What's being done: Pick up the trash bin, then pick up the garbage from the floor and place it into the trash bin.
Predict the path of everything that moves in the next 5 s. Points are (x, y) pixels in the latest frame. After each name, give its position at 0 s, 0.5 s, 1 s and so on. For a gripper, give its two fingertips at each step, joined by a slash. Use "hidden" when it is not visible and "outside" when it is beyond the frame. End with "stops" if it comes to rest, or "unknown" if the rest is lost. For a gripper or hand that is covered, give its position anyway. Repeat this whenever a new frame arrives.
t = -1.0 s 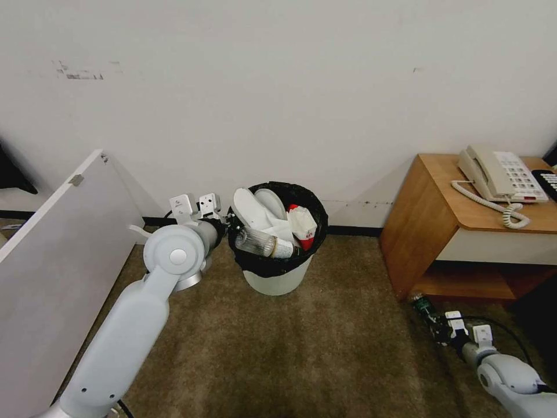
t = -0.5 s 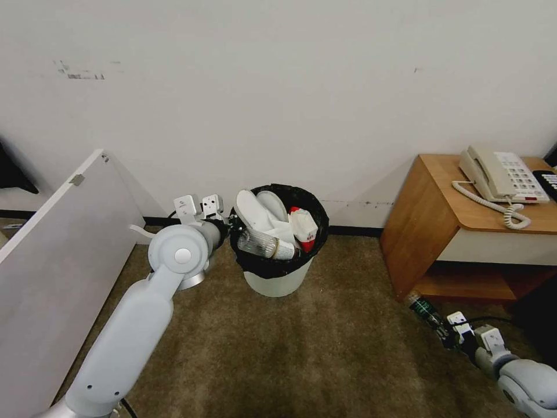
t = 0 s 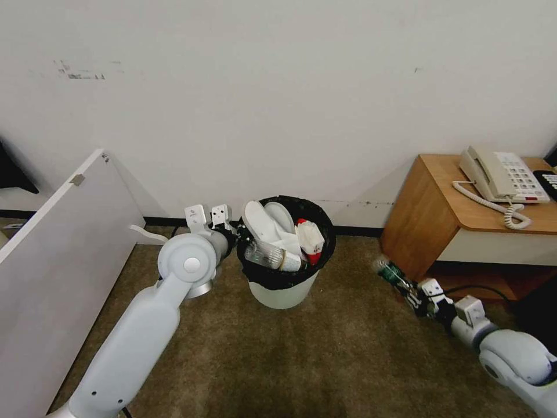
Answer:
white trash bin with black liner: (285, 252) (289, 261) (300, 265) (319, 266) (334, 266) (349, 269) (359, 268) (355, 264) (352, 261) (350, 259) (346, 258)
clear plastic bottle with green label: (394, 277) (392, 240) (383, 226) (371, 222) (364, 222) (362, 223) (359, 226) (363, 229) (359, 226) (357, 232) (352, 230)
robot's left gripper: (245, 228)/(247, 228) (249, 237)/(251, 236) (261, 240)/(262, 240) (280, 238)/(281, 237) (293, 240)/(295, 240) (310, 241)/(312, 240) (319, 240)/(321, 239) (315, 236)/(317, 236) (312, 234)/(313, 233) (309, 233)/(311, 232) (307, 234)/(308, 233)
robot's right gripper: (404, 281)/(398, 285) (403, 246)/(396, 250) (389, 227)/(382, 233) (383, 228)/(377, 234) (372, 224)/(366, 231) (369, 225)/(363, 232) (368, 228)/(362, 235) (371, 232)/(365, 239) (370, 223)/(357, 238) (376, 215)/(351, 243) (376, 210)/(351, 239)

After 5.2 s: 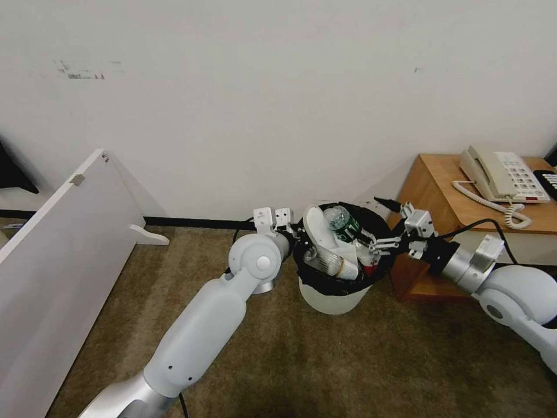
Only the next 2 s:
white trash bin with black liner: (343, 257) (322, 243) (301, 229) (282, 216) (273, 210)
clear plastic bottle with green label: (349, 229) (328, 219) (305, 205) (284, 192) (276, 186)
robot's left gripper: (303, 232)/(305, 232) (283, 220)/(284, 220) (257, 209)/(259, 208) (234, 196)/(236, 195) (226, 190)/(227, 190)
robot's right gripper: (377, 200)/(351, 230) (400, 158)/(367, 191) (447, 137)/(404, 161) (490, 155)/(440, 163) (511, 166)/(457, 171)

